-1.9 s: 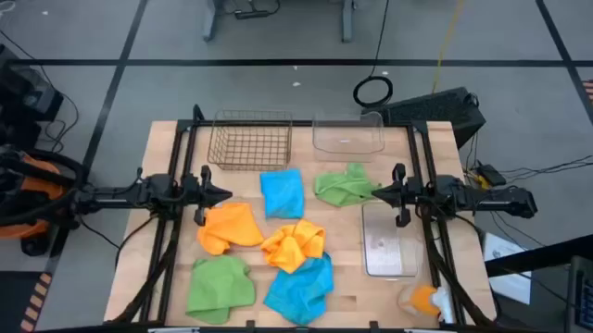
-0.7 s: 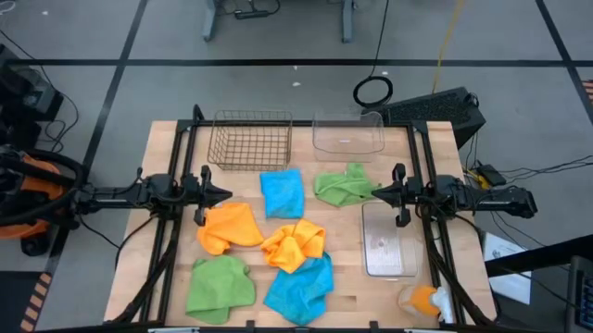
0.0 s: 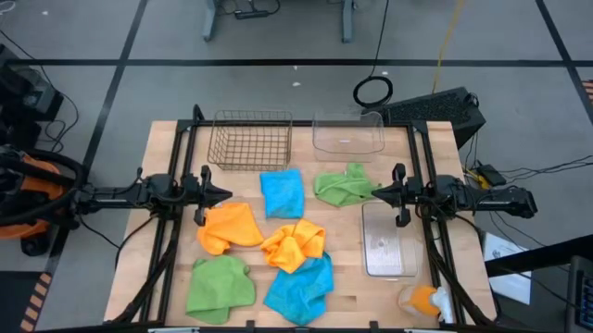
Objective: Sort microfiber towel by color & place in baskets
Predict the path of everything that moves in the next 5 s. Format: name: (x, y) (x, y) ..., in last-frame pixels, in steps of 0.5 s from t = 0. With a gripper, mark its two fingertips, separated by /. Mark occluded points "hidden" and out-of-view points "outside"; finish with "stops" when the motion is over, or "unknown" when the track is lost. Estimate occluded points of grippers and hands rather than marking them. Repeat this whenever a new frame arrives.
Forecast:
robot's left gripper: (232, 194)/(232, 196) (232, 194)/(232, 196) (232, 194)/(232, 196) (232, 193)/(232, 195) (232, 193)/(232, 195) (232, 193)/(232, 194) (232, 191)/(232, 193) (232, 186)/(232, 188) (206, 166)/(206, 168) (189, 156)/(188, 158) (234, 174)/(233, 176)
robot's right gripper: (372, 193)/(372, 193) (372, 193)/(372, 193) (372, 193)/(372, 193) (372, 193)/(372, 193) (378, 190)/(378, 190) (394, 175)/(394, 175) (401, 158)/(401, 158) (369, 165)/(369, 165) (349, 176)/(349, 176) (340, 184)/(340, 184) (337, 188)/(337, 188)

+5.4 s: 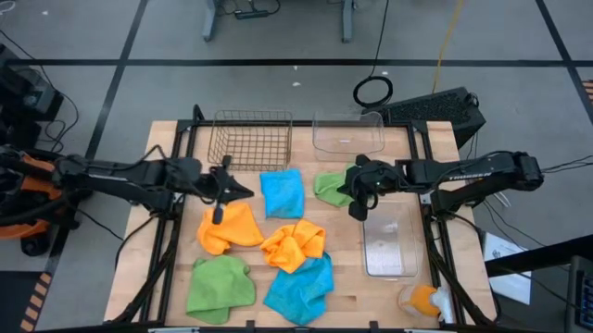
green microfiber towel: (346, 187) (346, 187) (346, 187) (346, 187) (343, 185) (316, 189) (298, 192) (296, 200) (293, 206) (294, 211) (296, 215)
robot's left gripper: (255, 194)/(255, 196) (273, 210)/(273, 212) (285, 214)/(285, 216) (292, 218)/(291, 220) (295, 223)/(295, 225) (297, 221)/(297, 223) (297, 222)/(297, 224) (284, 202)/(288, 216) (286, 205)/(292, 231) (293, 205)/(296, 233) (297, 217)/(297, 230)
robot's right gripper: (337, 191)/(337, 191) (340, 193)/(342, 187) (340, 196)/(341, 181) (342, 195)/(344, 181) (339, 189)/(339, 187) (322, 191)/(322, 190) (301, 200)/(301, 199) (299, 205)/(299, 203) (296, 212)/(296, 210) (290, 217)/(290, 216) (291, 220)/(291, 217)

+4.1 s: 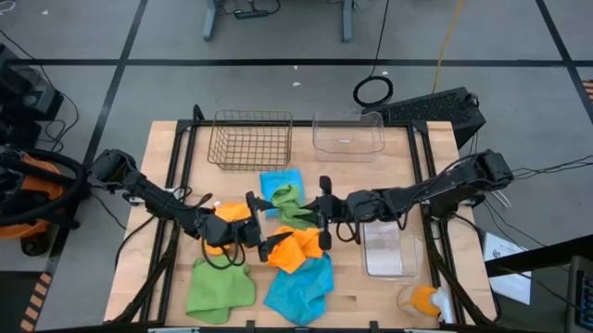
green microfiber towel: (293, 207) (295, 211) (297, 216) (298, 221) (298, 228) (298, 236) (297, 239) (296, 239) (303, 225) (320, 191) (327, 174)
robot's left gripper: (287, 205)/(293, 232) (294, 208)/(296, 234) (297, 221)/(297, 230) (295, 230)/(294, 234) (293, 237)/(292, 240) (293, 240)/(292, 244) (292, 241)/(291, 245) (294, 230)/(292, 240) (287, 216)/(286, 242) (269, 185)/(278, 209) (271, 192)/(279, 217)
robot's right gripper: (293, 214)/(293, 212) (290, 218)/(290, 215) (291, 222)/(291, 218) (299, 233)/(299, 219) (317, 241)/(316, 217) (302, 244)/(301, 215) (296, 249)/(293, 223) (297, 238)/(297, 236) (305, 228)/(305, 227) (326, 188)/(326, 187) (331, 172)/(332, 171)

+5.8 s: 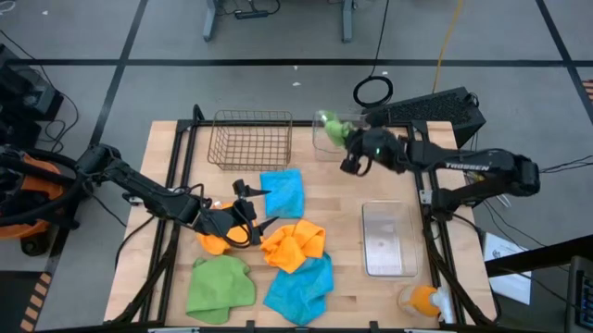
robot's left gripper: (271, 192)/(279, 217) (272, 191)/(280, 216) (272, 189)/(280, 214) (274, 192)/(280, 217) (275, 194)/(282, 218) (275, 193)/(282, 218) (275, 193)/(282, 218) (275, 193)/(282, 218) (276, 201)/(281, 225) (263, 242)/(261, 268) (231, 259)/(232, 282)
robot's right gripper: (342, 133)/(343, 132) (338, 126)/(338, 125) (340, 124)/(340, 123) (343, 130)/(343, 128) (344, 138)/(349, 128) (338, 142)/(342, 134) (327, 143)/(327, 142) (333, 139)/(333, 139) (336, 141)/(336, 140) (316, 209)/(316, 208) (309, 235)/(309, 235)

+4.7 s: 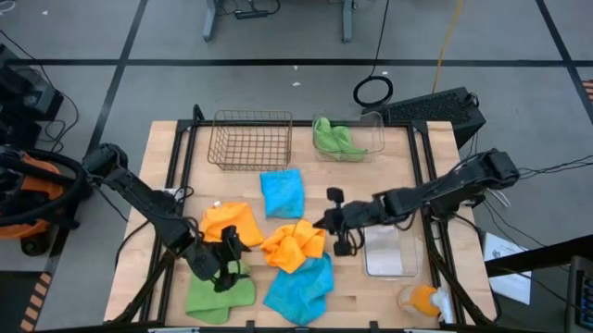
green microfiber towel: (220, 288) (220, 288) (220, 287) (226, 286) (236, 280) (249, 256) (261, 236) (263, 236) (263, 236) (267, 234) (275, 225)
robot's left gripper: (250, 252)/(248, 276) (222, 261)/(225, 283) (212, 262)/(217, 283) (224, 261)/(228, 281) (232, 270)/(233, 272) (239, 251)/(239, 254) (262, 229)/(262, 232) (268, 232)/(268, 235) (270, 234)/(271, 237) (273, 237)/(273, 243) (268, 221)/(273, 240)
robot's right gripper: (313, 227)/(313, 226) (307, 237)/(307, 237) (303, 237)/(303, 237) (301, 237)/(301, 237) (298, 238)/(298, 238) (289, 247)/(288, 244) (277, 256)/(277, 232) (266, 247)/(270, 224) (266, 248)/(268, 232) (269, 240)/(269, 239) (280, 227)/(280, 227)

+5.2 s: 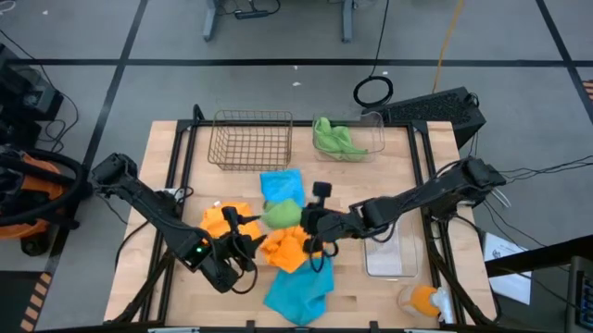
green microfiber towel: (283, 215) (321, 152) (336, 140) (347, 136) (353, 132) (353, 131) (354, 134) (354, 135) stops
robot's left gripper: (261, 215)/(266, 233) (253, 200)/(261, 217) (255, 189)/(263, 205) (269, 199)/(274, 217) (270, 202)/(275, 219) (271, 203)/(275, 221) (271, 204)/(274, 222) (271, 207)/(274, 225) (271, 207)/(274, 225) stops
robot's right gripper: (293, 209)/(293, 209) (328, 154)/(328, 154) (348, 122)/(348, 122) (356, 130)/(356, 130) (360, 134)/(364, 127) (359, 128)/(368, 114) (352, 126)/(362, 113) (352, 124)/(362, 111) (362, 133)/(370, 124) (364, 131)/(365, 130) (357, 138)/(357, 137)

